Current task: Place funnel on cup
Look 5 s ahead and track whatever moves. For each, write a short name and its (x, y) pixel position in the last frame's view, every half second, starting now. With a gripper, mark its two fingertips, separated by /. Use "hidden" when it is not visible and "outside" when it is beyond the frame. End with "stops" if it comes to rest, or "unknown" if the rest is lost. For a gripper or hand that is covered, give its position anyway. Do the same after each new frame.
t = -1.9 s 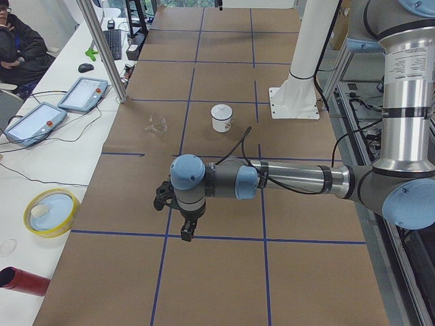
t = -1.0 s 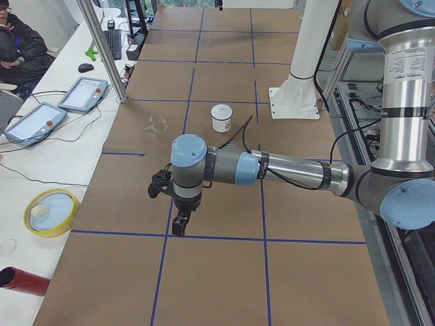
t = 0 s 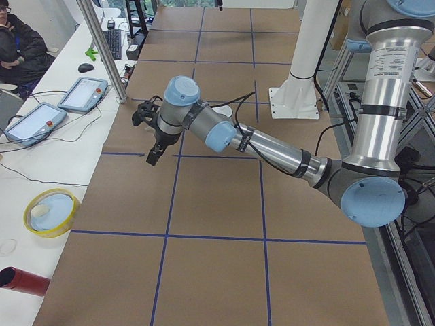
white round lid: (222, 111) (222, 111) (222, 111) (222, 111) (222, 111) (221, 110) (220, 106) (222, 118) (224, 129) (225, 139) (226, 142)
robot's left gripper: (152, 164)/(166, 146) (186, 136)/(192, 119) (210, 113)/(209, 99) (219, 111)/(217, 99) (222, 112)/(219, 101) (222, 111)/(221, 105) (220, 104)/(219, 100) (216, 104)/(217, 99) (223, 125)/(224, 120) (226, 140)/(226, 134) (227, 144)/(227, 139)

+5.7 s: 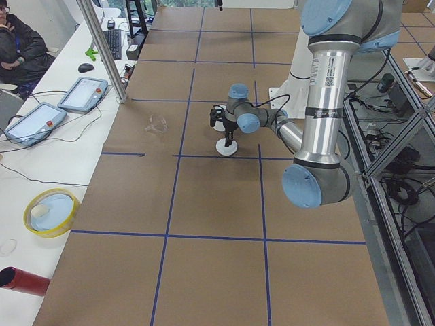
clear funnel: (157, 124) (157, 124) (157, 124) (157, 124) (157, 124) (157, 122) (155, 117) (158, 110) (175, 93) (196, 87) (210, 90)
robot's left gripper: (227, 146)/(227, 137) (218, 130)/(216, 116) (196, 110)/(187, 95) (168, 113)/(155, 101) (157, 119)/(144, 109) (155, 123)/(143, 114) (150, 116)/(150, 116) (149, 101)/(149, 100) (164, 79)/(164, 79) (191, 79)/(191, 78) (207, 84)/(206, 84)

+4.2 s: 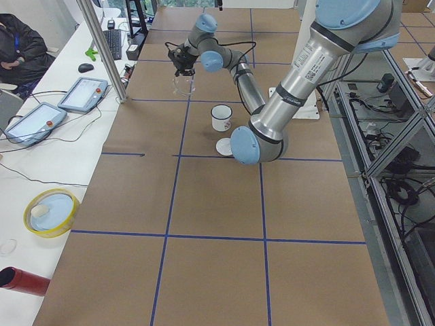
clear funnel: (184, 86) (206, 88) (213, 93) (218, 97) (222, 102) (222, 104) (221, 107) (221, 109) hidden hidden hidden
robot's left gripper: (177, 77)/(177, 76) (201, 81)/(201, 80) (208, 89)/(207, 89) (214, 91)/(214, 91) (220, 96)/(220, 96) (220, 101)/(220, 101) (219, 103)/(218, 103) (219, 104)/(218, 101) (219, 111)/(218, 101) (200, 132)/(205, 119) (185, 186)/(194, 169)

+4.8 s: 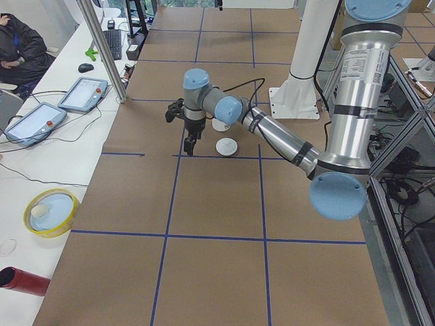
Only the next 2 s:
robot's left gripper: (190, 156)/(198, 141) (187, 218)/(196, 196) (205, 236)/(209, 211) stops

